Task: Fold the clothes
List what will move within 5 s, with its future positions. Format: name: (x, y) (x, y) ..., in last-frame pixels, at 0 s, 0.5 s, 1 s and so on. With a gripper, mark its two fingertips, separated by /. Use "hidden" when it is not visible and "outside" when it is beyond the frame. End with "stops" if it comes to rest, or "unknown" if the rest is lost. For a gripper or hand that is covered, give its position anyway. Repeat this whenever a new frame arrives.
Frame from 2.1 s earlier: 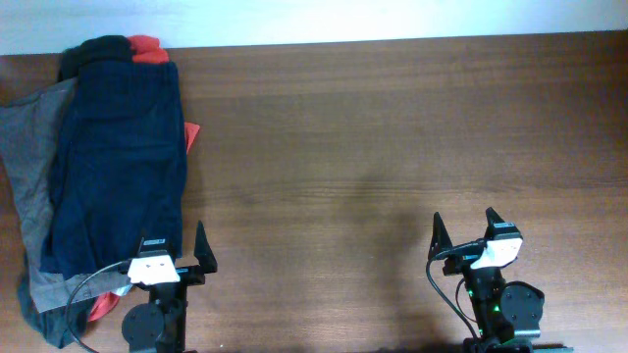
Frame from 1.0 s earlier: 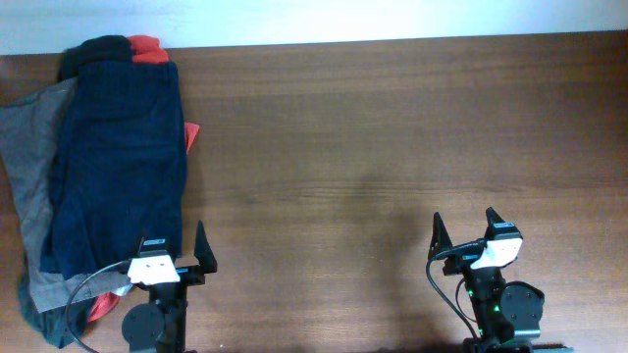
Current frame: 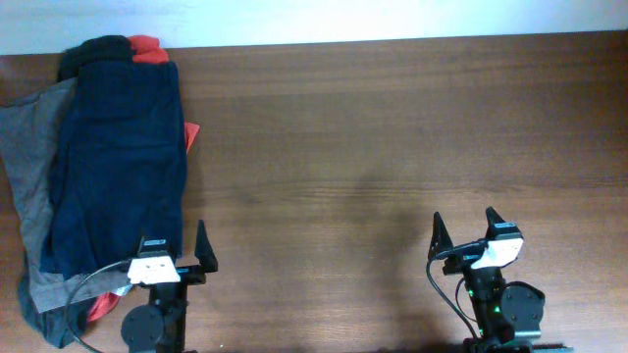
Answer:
navy blue shorts: (118, 167) (118, 167) (118, 167) (118, 167) (118, 167) (165, 162) (253, 161) (295, 161) (298, 160) stops
robot's left gripper: (145, 228)/(199, 222) (137, 188)/(195, 187) (148, 108)/(199, 107) (164, 125)/(199, 122) (169, 145)/(179, 145) (196, 92)/(196, 92) (350, 81)/(350, 81) (393, 97)/(429, 121) (253, 51)/(299, 58) (235, 54)/(281, 58) (234, 55)/(281, 60)
robot's right gripper: (438, 213)/(487, 208) (437, 202)/(490, 188) (415, 120)/(459, 110) (387, 124)/(419, 123) (387, 126)/(418, 124) (413, 114)/(422, 114) (507, 95)/(516, 99) (538, 100)/(550, 107) (442, 169)/(463, 172) (418, 171)/(439, 173) (412, 186)/(429, 182)

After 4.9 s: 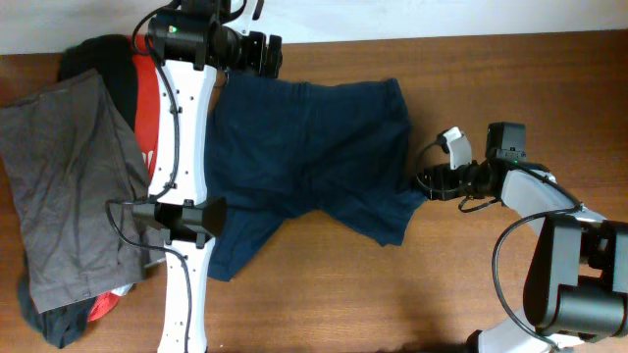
navy blue shorts: (298, 160) (315, 169) (332, 178) (335, 180) (335, 180) (335, 180) (335, 180) (335, 177) (357, 172) (393, 165) (410, 162)
robot's left gripper: (234, 55)/(281, 60) (234, 55)/(281, 60) (234, 57)/(280, 62) (236, 54)/(282, 59) (236, 53)/(282, 58) (236, 53)/(282, 58) (241, 73)/(285, 77) (242, 68)/(285, 73) (242, 68)/(286, 73) (255, 77)/(292, 91) (280, 109)/(305, 121)
robot's right gripper: (412, 181)/(430, 177) (421, 196)/(421, 196) (485, 224)/(486, 225) (469, 195)/(494, 205) (451, 200)/(451, 200) (485, 196)/(486, 196) (413, 193)/(413, 193) (409, 189)/(409, 189) (443, 154)/(444, 154) (475, 114)/(491, 126) (457, 99)/(473, 106)

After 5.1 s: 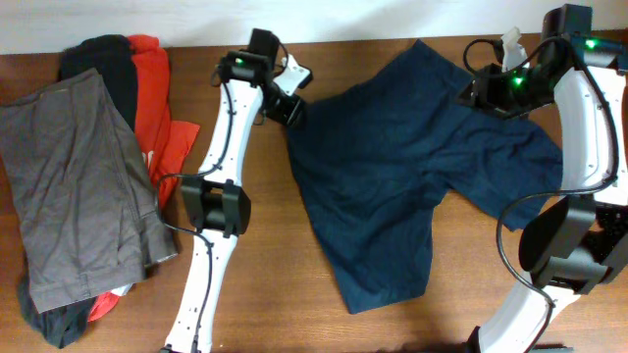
navy blue shorts: (410, 162) (385, 162) (364, 163) (386, 163) (408, 163) (414, 163) (416, 164) (417, 165) (417, 165) (336, 154) (328, 148)
robot's left gripper: (291, 112)/(307, 120) (269, 137)/(271, 137) (228, 127)/(246, 121) (193, 80)/(226, 73) (186, 79)/(220, 74) (226, 64)/(258, 70) (319, 91)/(339, 111) (332, 108)/(348, 125) (334, 123)/(334, 123) (254, 145)/(254, 145) (231, 141)/(248, 136)
robot's right gripper: (455, 99)/(470, 105) (451, 109)/(462, 114) (418, 161)/(425, 163) (422, 181)/(427, 183) (477, 151)/(482, 154) (504, 127)/(527, 141) (489, 106)/(517, 117) (489, 108)/(516, 120) (487, 108)/(514, 120) (441, 111)/(469, 118) (426, 106)/(453, 114)

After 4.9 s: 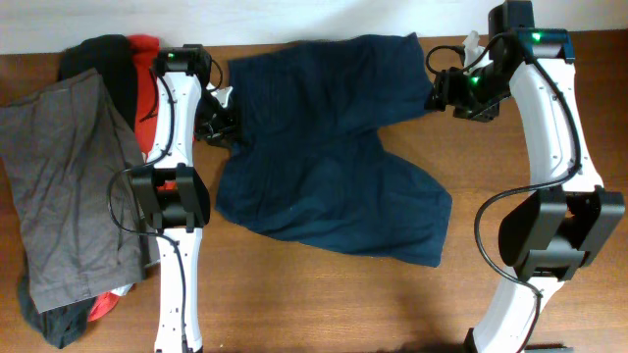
navy blue shorts: (328, 148) (328, 148) (328, 148) (328, 148) (327, 149) (325, 152) (322, 156) (329, 160) (349, 168) (369, 176) (346, 174)
robot's left gripper: (238, 145)/(249, 142) (174, 74)/(225, 70) (166, 99)/(224, 99) (193, 173)/(238, 176) (208, 205)/(237, 208) (214, 222)/(230, 223) (219, 224)/(227, 224) (223, 224)/(224, 224) (229, 176)/(229, 176) (220, 188)/(220, 188) (207, 182)/(208, 182)
robot's right gripper: (425, 106)/(453, 113) (456, 122)/(490, 130) (451, 177)/(486, 184) (414, 231)/(443, 239) (406, 246)/(434, 254) (403, 238)/(430, 246) (405, 259)/(432, 268) (408, 272)/(408, 272) (468, 197)/(469, 197) (500, 199)/(501, 199) (446, 146)/(446, 146)

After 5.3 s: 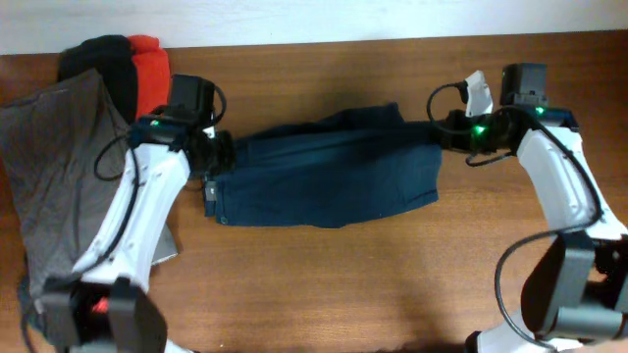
navy blue shorts: (326, 171) (310, 166) (298, 163) (299, 163) (300, 164) (340, 164) (360, 165) stops
robot's left gripper: (214, 162)/(214, 162) (198, 147)/(202, 146) (149, 152)/(194, 136) (169, 169)/(215, 161) (171, 170)/(217, 162) (182, 162)/(227, 155) (215, 149)/(242, 147) (247, 149)/(247, 149) (279, 134)/(279, 134) (281, 141)/(281, 141) (238, 150)/(256, 151)
robot's right gripper: (432, 132)/(433, 132) (413, 120)/(426, 122) (416, 124)/(452, 130) (387, 159)/(416, 160) (392, 166)/(393, 166) (459, 170)/(460, 170) (452, 127)/(459, 128) (375, 149)/(375, 149) (373, 132)/(373, 132) (452, 116)/(454, 116) (447, 138)/(463, 142)

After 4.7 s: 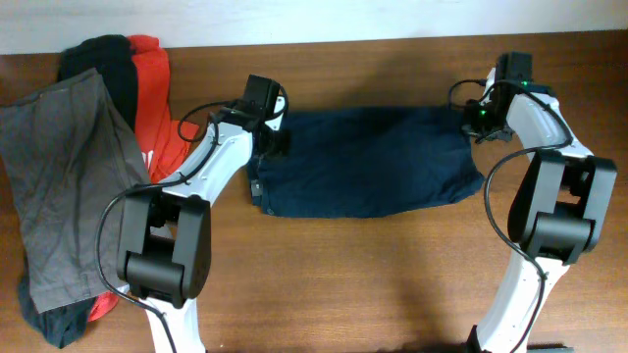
navy blue shorts: (360, 162) (360, 162) (366, 163) (376, 164) (328, 164) (310, 161) (303, 148) (332, 152) (354, 152) (363, 151) (366, 145)
robot's left gripper: (275, 147)/(275, 147) (235, 159)/(255, 159) (250, 169)/(274, 170) (275, 172)/(288, 172) (233, 176)/(233, 176) (212, 160)/(213, 160) (220, 137)/(221, 137) (313, 133)/(314, 133) (379, 127)/(380, 127) (395, 124)/(427, 152) (365, 57)/(404, 87)
robot's right gripper: (469, 130)/(471, 131) (444, 142)/(445, 142) (439, 154)/(440, 154) (438, 156)/(439, 156) (416, 147)/(425, 151) (397, 151)/(398, 151) (391, 161)/(391, 161) (390, 161)/(390, 161) (389, 160)/(389, 160) (389, 160)/(389, 160) (393, 154)/(393, 154)

